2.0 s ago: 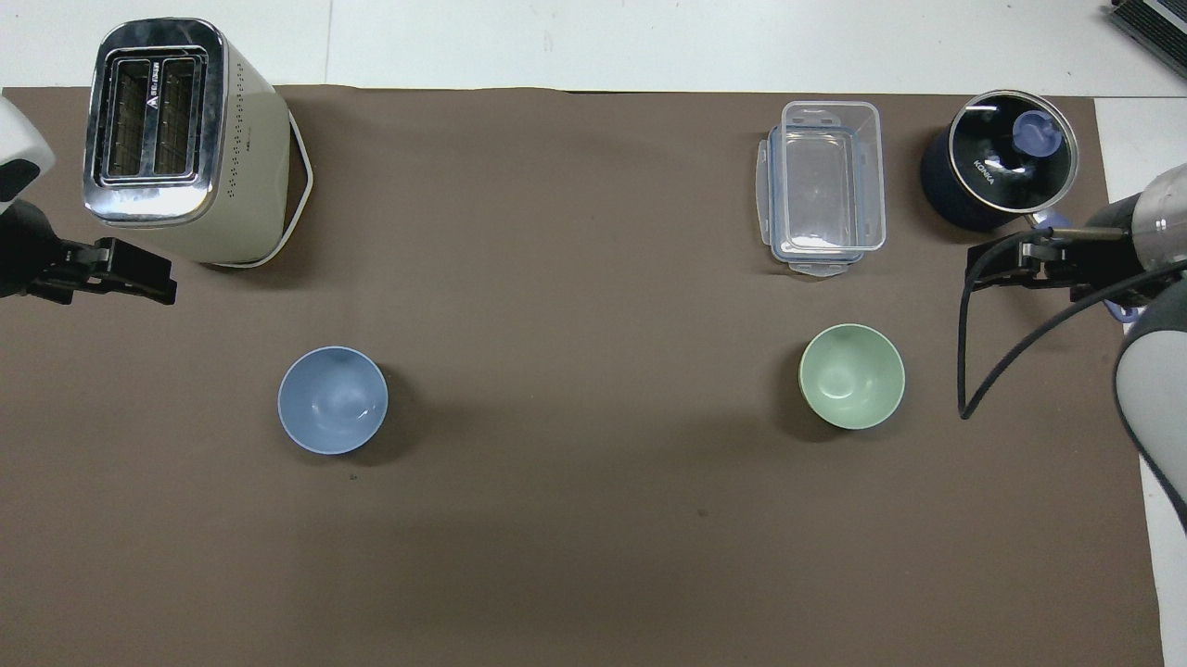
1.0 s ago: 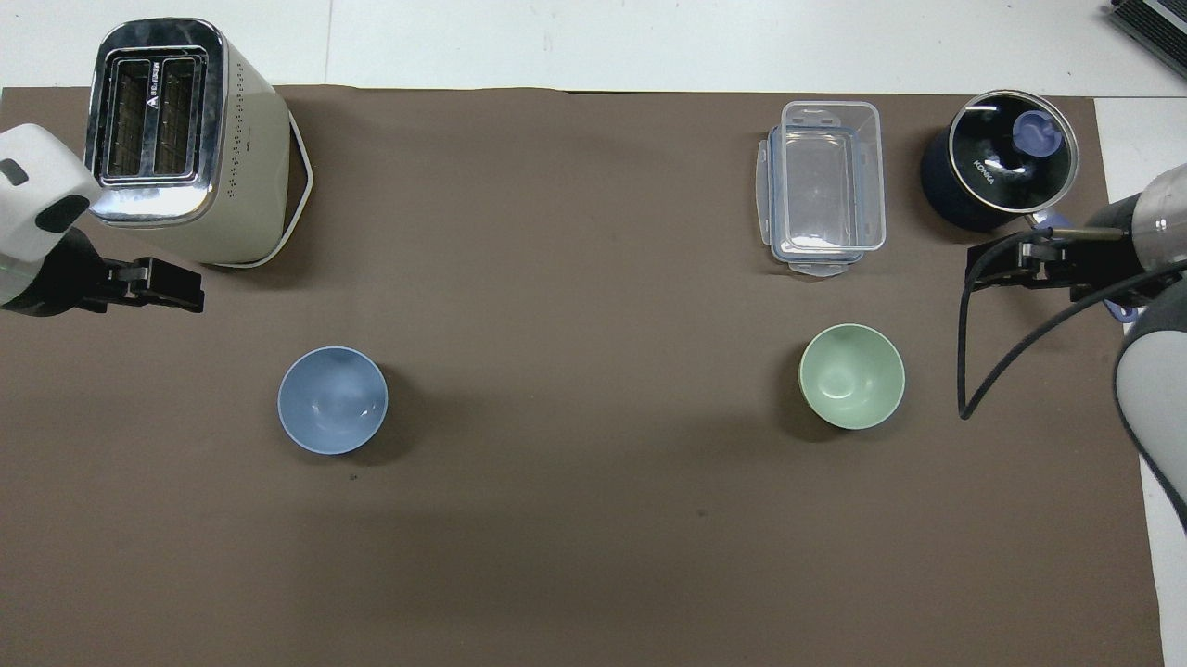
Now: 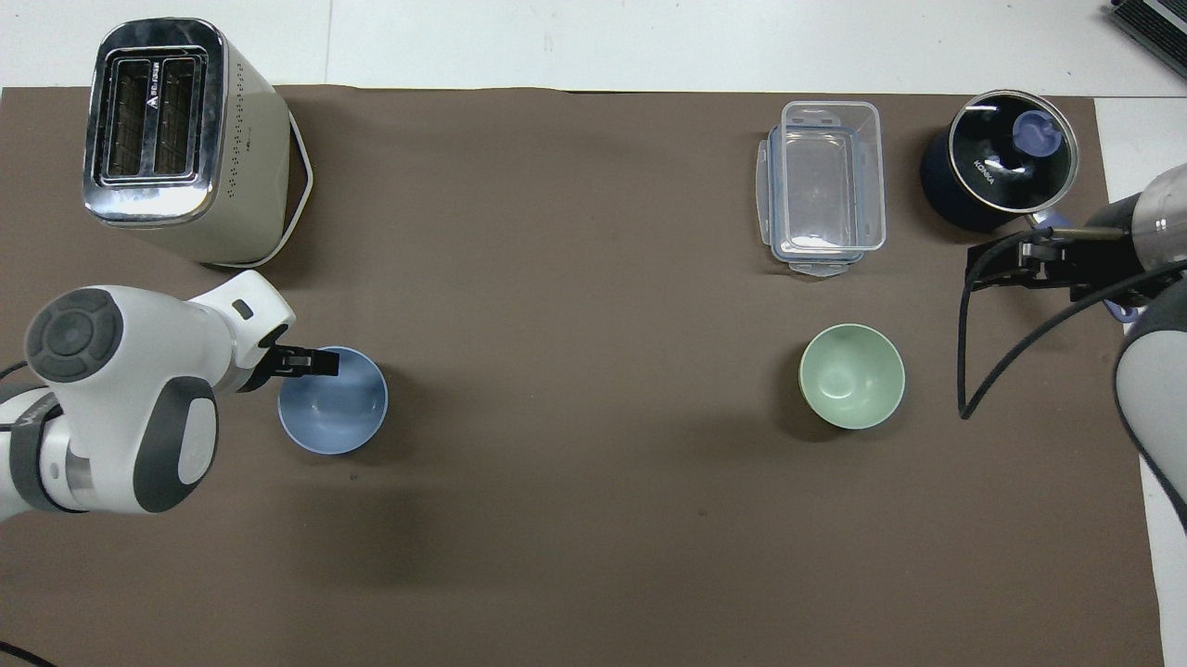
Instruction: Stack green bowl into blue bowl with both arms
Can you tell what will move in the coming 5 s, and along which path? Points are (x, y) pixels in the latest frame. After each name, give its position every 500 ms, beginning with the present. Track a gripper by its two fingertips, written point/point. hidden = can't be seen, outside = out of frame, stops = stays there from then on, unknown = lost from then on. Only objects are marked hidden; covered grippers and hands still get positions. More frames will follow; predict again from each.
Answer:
blue bowl: (332, 400) (334, 398) (339, 348) (395, 343) (510, 402) (575, 455) (551, 424) stops
robot's left gripper: (323, 361)/(254, 358) (319, 368)/(291, 367) (291, 338)/(286, 338) (343, 334)/(338, 334) (464, 385)/(460, 384) (545, 429)/(530, 424) (472, 362)/(404, 359) (316, 303)/(240, 301) (203, 295)/(112, 285) (189, 298)/(91, 292) (188, 297)/(91, 292)

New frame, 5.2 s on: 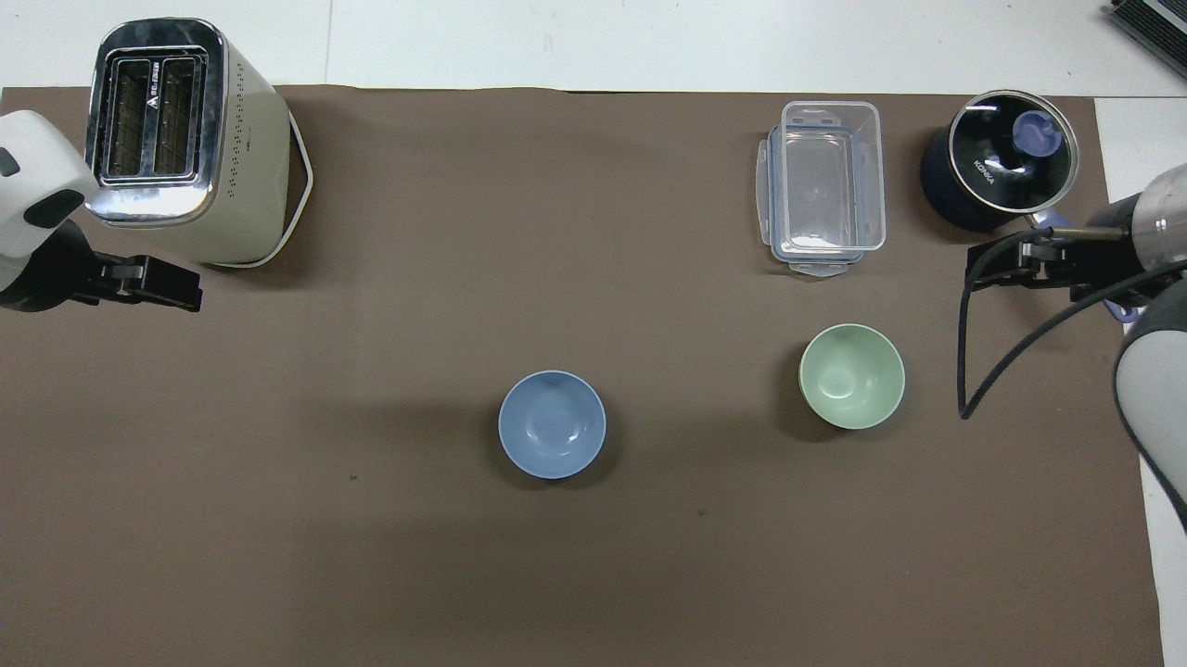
green bowl: (851, 376) (851, 376) (851, 376) (851, 376) (851, 376) (851, 376) (851, 376) (851, 376) (851, 376) (841, 373) (754, 368)
robot's right gripper: (1072, 290)/(973, 280) (1072, 290)/(973, 280) (1072, 290)/(973, 280) (1072, 290)/(973, 280) (1073, 290)/(973, 280) (1095, 291)/(998, 276) (1017, 325)/(938, 312) (978, 371)/(908, 357) (936, 378)/(877, 371) (896, 375)/(889, 374) (807, 361)/(804, 361)

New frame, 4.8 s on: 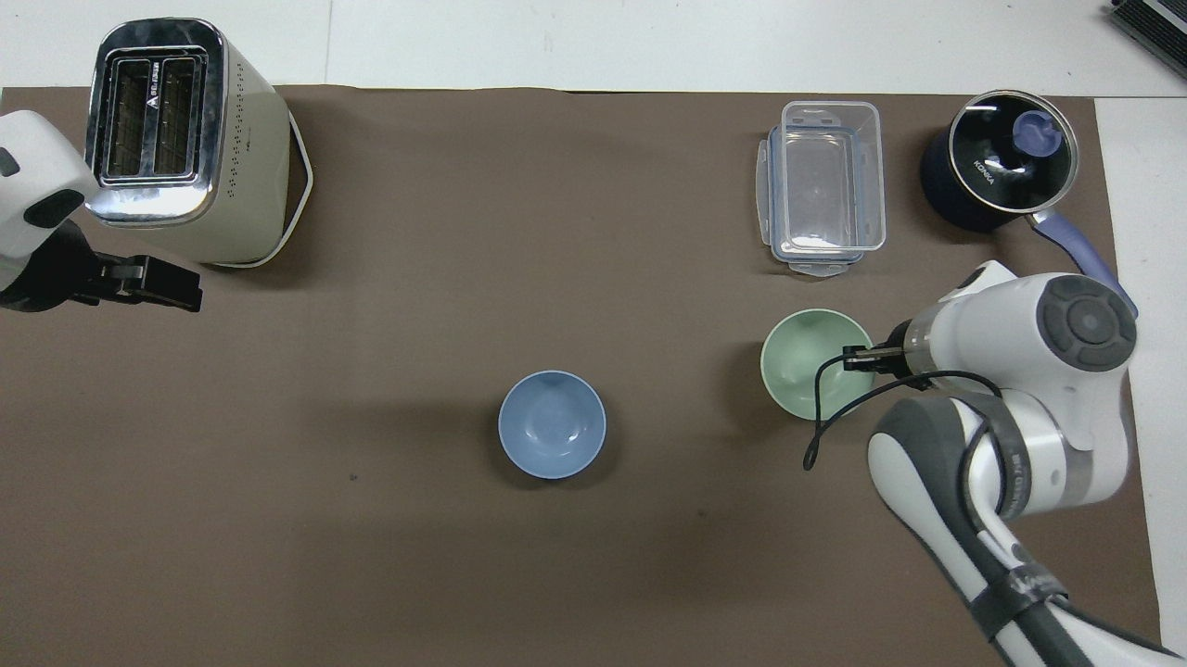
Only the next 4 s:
green bowl: (818, 365) (675, 372) (552, 388) (550, 408) (552, 419) stops
robot's right gripper: (871, 363)/(867, 364) (726, 368)/(722, 368) (610, 384)/(606, 384) (605, 407)/(602, 407) (607, 419)/(604, 419) (630, 410)/(581, 411) (738, 359)/(662, 349) (944, 289)/(855, 270) (1041, 309)/(939, 290)

